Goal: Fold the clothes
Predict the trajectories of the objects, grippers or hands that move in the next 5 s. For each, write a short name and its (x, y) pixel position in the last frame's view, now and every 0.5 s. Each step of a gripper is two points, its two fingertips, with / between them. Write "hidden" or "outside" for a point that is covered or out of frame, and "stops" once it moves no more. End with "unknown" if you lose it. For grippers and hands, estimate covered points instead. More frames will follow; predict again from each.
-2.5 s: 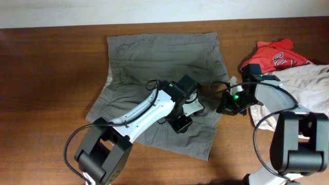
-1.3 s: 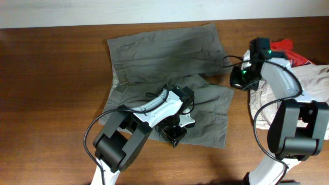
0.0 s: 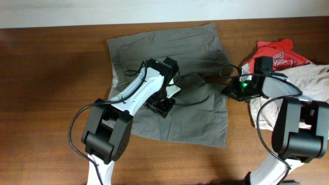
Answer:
robot's left gripper: (157, 113)/(164, 117) (158, 112)/(165, 117) (152, 110)/(160, 115) (98, 78)/(112, 79) (103, 118)/(116, 116) (105, 129)/(119, 125) (98, 115)/(116, 115) (99, 110)/(125, 112) stops
robot's right gripper: (222, 92)/(222, 92) (230, 75)/(230, 76) (226, 91)/(240, 96) (231, 100)/(250, 108) (228, 118)/(246, 128) (222, 126)/(237, 137) (223, 114)/(243, 115) (199, 121)/(222, 113) (205, 119)/(230, 110) (219, 129)/(235, 110) (214, 138)/(224, 115)

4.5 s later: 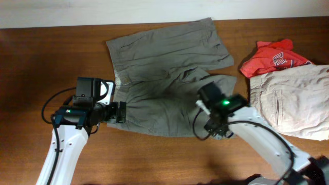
robot's left gripper: (99, 109)/(125, 111) (99, 109)/(125, 111) (99, 109)/(125, 111) (99, 109)/(125, 111) (100, 112)/(125, 113) (111, 124)/(133, 117) (98, 88)/(120, 90) (115, 85)/(123, 102) (132, 112)/(132, 131) (130, 119)/(132, 137) (130, 119)/(132, 127)
robot's right gripper: (219, 129)/(235, 110) (214, 138)/(224, 115) (209, 142)/(218, 121) (209, 131)/(216, 116) (213, 127)/(213, 127) stops

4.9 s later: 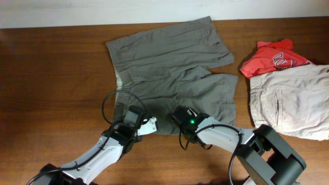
grey-green shorts: (172, 81) (172, 80) (171, 79) (169, 83) (168, 90) (170, 87) (172, 87) (172, 84) stops
robot's left gripper: (130, 116)/(133, 129) (129, 123)/(129, 123) (126, 117)/(126, 117) (122, 124)/(122, 124) (116, 121)/(116, 121) (119, 99)/(119, 99) (119, 83)/(119, 83) (119, 72)/(119, 72) (92, 54)/(108, 65) (116, 59)/(137, 74) (135, 81)/(135, 81)
robot's right gripper: (212, 126)/(212, 125) (212, 126)/(212, 126) (210, 118)/(210, 118) (213, 118)/(213, 118) (216, 130)/(217, 130) (215, 104)/(215, 104) (209, 74)/(209, 74) (201, 56)/(201, 56) (211, 55)/(221, 47) (217, 63)/(228, 58) (199, 82)/(199, 82)

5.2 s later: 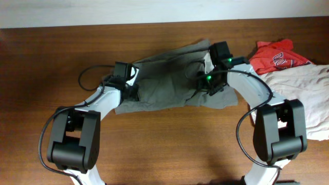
grey-green shorts: (171, 81) (158, 82) (156, 83) (156, 83) (157, 79) stops
robot's left gripper: (126, 88)/(126, 88) (107, 90)/(107, 90) (107, 89)/(107, 89) (107, 90)/(107, 90) (107, 90)/(107, 90) (105, 82)/(116, 85) (116, 89)/(119, 90) (117, 98)/(118, 98) (107, 90)/(118, 93) (94, 66)/(112, 71) (44, 97)/(67, 86)
robot's right gripper: (198, 88)/(198, 88) (234, 97)/(234, 97) (209, 96)/(221, 96) (209, 98)/(210, 98) (221, 86)/(226, 85) (218, 63)/(230, 62) (189, 60)/(191, 60) (189, 58)/(192, 59) (211, 53)/(217, 55) (222, 57)/(232, 58) (219, 64)/(233, 62)

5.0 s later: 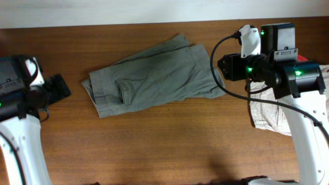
grey-green shorts: (157, 78) (157, 78) (157, 78) (157, 78) (157, 78) (157, 78) (157, 78) (157, 78) (158, 77) (159, 77) (149, 75)
robot's left gripper: (44, 97)/(67, 86) (75, 110)/(93, 98) (78, 111)/(95, 100) (77, 110)/(95, 99) (79, 111)/(96, 100) (88, 107)/(103, 97) (104, 99)/(112, 95) (101, 103)/(116, 94) (89, 108)/(103, 100) (107, 99)/(118, 95) (113, 107)/(113, 107)
robot's right gripper: (219, 64)/(233, 62) (218, 73)/(234, 71) (216, 75)/(231, 73) (216, 75)/(231, 74) (213, 76)/(227, 75) (213, 76)/(227, 75) (213, 77)/(227, 76) stops

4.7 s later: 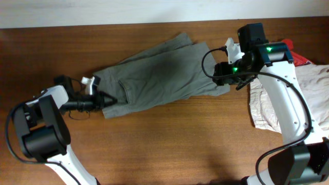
grey-green shorts: (160, 77) (144, 74) (127, 71) (149, 72) (156, 71) (157, 71) (138, 81) (147, 78) (151, 78) stops
robot's left gripper: (112, 102)/(116, 99) (103, 98)/(103, 98) (85, 71)/(85, 71) (139, 69)/(139, 70) (158, 74)/(158, 75) (157, 82)/(157, 82) (135, 92)/(135, 92) (146, 77)/(146, 77) (154, 88)/(162, 92) (150, 80)/(170, 90) (150, 65)/(154, 66)

